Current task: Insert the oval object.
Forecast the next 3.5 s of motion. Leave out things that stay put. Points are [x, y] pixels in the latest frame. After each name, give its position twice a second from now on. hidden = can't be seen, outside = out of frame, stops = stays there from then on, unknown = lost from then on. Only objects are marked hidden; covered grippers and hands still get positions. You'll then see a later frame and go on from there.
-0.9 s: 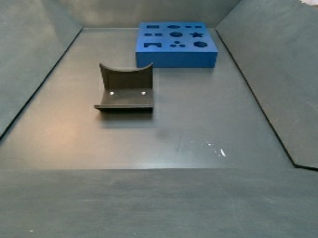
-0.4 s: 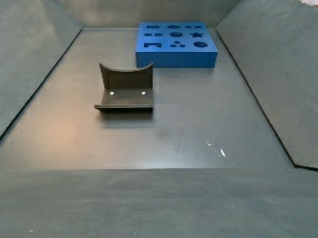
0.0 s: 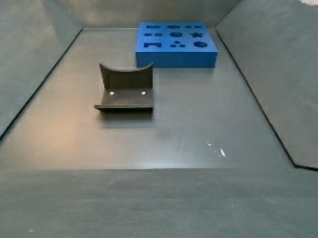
light blue oval peg: hidden hidden [177, 0] [175, 0] [174, 1] [175, 4] [176, 6] [176, 8]

